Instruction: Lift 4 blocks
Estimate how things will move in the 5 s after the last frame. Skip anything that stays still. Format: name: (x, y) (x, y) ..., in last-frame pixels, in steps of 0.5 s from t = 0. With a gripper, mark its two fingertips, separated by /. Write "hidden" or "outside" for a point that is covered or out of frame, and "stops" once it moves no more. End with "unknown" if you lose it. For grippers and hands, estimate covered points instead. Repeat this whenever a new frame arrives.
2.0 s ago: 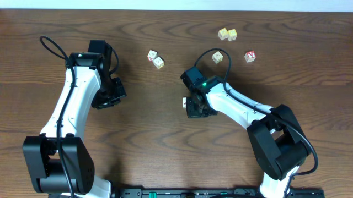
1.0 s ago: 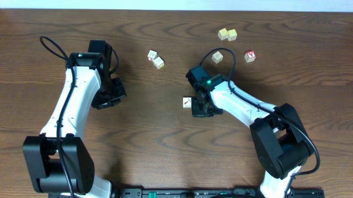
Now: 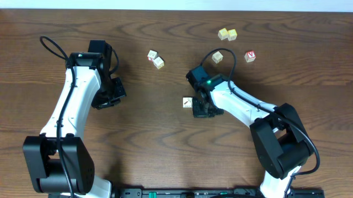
robot's left gripper: (114, 104)/(115, 104) (114, 104)/(115, 104) (114, 104)/(115, 104) (114, 104)/(115, 104) (114, 104)/(115, 104) (114, 104)/(115, 104) (133, 101)/(134, 100) (158, 99)/(159, 98) (172, 103)/(173, 103) (181, 104)/(182, 104) (181, 101)/(182, 101)
robot's right gripper: (205, 114)/(205, 114) (214, 110)/(214, 110) (214, 112)/(214, 112) (213, 111)/(213, 111) (212, 110)/(212, 110) (214, 115)/(214, 115) (233, 95)/(233, 95) (223, 100)/(223, 100) (220, 102)/(220, 102) (217, 103)/(217, 103) (216, 103)/(216, 103)

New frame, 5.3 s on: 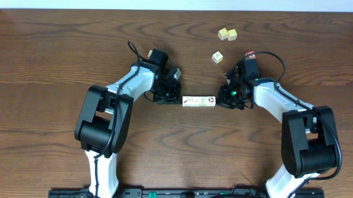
white letter B block: (186, 101) (186, 101) (185, 102) (185, 100) (185, 97) stops
white faintly marked block: (195, 101) (194, 101) (194, 102) (194, 100) (194, 97) (194, 96) stops
white picture block: (203, 101) (202, 101) (202, 101) (202, 99) (203, 97) (203, 96) stops
white letter A block: (211, 101) (211, 101) (210, 101) (211, 99) (211, 98) (212, 96) stops
robot's left gripper: (181, 102)/(182, 102) (181, 104)/(181, 104) (180, 104)/(181, 103) (180, 103)/(180, 103) (180, 98)/(180, 97) (179, 98)/(180, 98) (180, 93)/(181, 93) stops
robot's right gripper: (215, 102)/(215, 102) (214, 100)/(214, 100) (214, 101)/(214, 101) (215, 98)/(215, 98) (215, 98)/(215, 98) (216, 95)/(216, 95) (216, 96)/(216, 96) (217, 94)/(217, 94) stops

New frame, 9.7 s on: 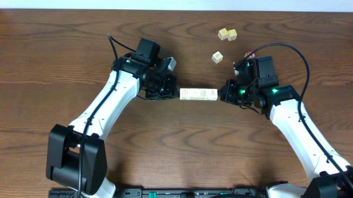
white letter B block: (185, 94) (185, 93) (184, 93) (183, 94) (183, 98) (186, 103) (189, 105) (190, 108) stops
white faintly marked block: (194, 94) (195, 93) (194, 93) (193, 94) (192, 97) (194, 102) (197, 106) (199, 108) (200, 110) stops
white picture block: (204, 94) (204, 93) (203, 93) (202, 94) (201, 97) (203, 101) (205, 107) (207, 108) (208, 110) stops
white letter A block: (213, 95) (213, 94) (212, 93) (211, 94) (210, 97) (211, 101) (213, 108) (215, 107) (216, 111) stops
robot's left gripper: (179, 95)/(180, 95) (179, 94)/(180, 94) (178, 93)/(179, 93) (178, 95)/(178, 95) (178, 96)/(178, 96) (181, 105)/(182, 105) (184, 106)/(185, 105) (186, 111)/(187, 111) (187, 113)/(188, 113) (181, 113)/(182, 113) (160, 97)/(162, 97)
robot's right gripper: (217, 92)/(217, 92) (217, 92)/(217, 92) (216, 91)/(216, 91) (215, 91)/(215, 91) (213, 96)/(213, 96) (215, 95)/(215, 95) (217, 106)/(217, 106) (219, 106)/(219, 106) (222, 109)/(222, 109) (231, 115)/(231, 115) (250, 114)/(252, 114)

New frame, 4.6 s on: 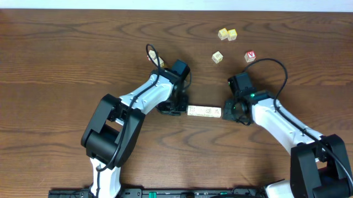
robot's left gripper: (176, 114)/(177, 114) (150, 92)/(159, 92) (128, 88)/(150, 86) stops
robot's right gripper: (234, 114)/(234, 114) (251, 118)/(260, 120) (253, 140)/(286, 148) (251, 141)/(284, 149) (258, 132)/(291, 140) (265, 118)/(298, 119) (254, 115)/(285, 113) (251, 113)/(281, 110) stops

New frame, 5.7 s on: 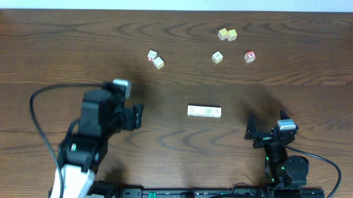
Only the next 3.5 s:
robot's left gripper: (122, 101)/(143, 104) (116, 115)/(137, 121) (105, 114)/(127, 118) (100, 111)/(121, 112) stops

